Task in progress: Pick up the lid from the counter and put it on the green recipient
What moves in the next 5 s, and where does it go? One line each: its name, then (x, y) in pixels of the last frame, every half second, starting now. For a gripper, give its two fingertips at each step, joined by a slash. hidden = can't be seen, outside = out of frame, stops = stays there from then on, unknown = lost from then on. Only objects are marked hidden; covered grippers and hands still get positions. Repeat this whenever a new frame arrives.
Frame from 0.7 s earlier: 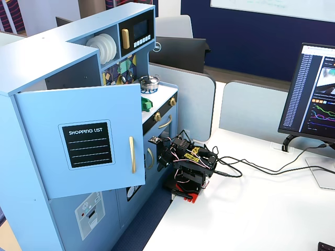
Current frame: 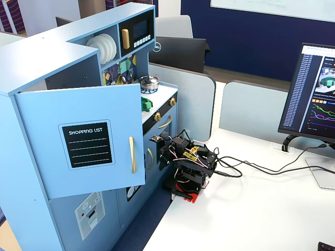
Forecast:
green lid: (144, 104) (144, 104) (144, 104) (144, 104) (143, 104) (142, 99) (141, 94) (140, 90) hidden hidden hidden
black robot gripper: (159, 169)/(160, 170) (153, 146)/(157, 147) (147, 123)/(154, 124) (144, 112)/(151, 112) (142, 108)/(149, 107) (141, 103)/(148, 102) (141, 98)/(147, 97) (139, 94)/(144, 93) (134, 98)/(139, 97) (129, 101)/(134, 100) (126, 103)/(132, 102)

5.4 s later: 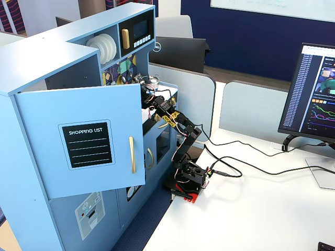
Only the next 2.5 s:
black robot gripper: (126, 102)/(134, 101) (139, 101)/(144, 103) (150, 130)/(153, 136) (153, 160)/(158, 165) (156, 166)/(159, 168) (158, 170)/(159, 171)

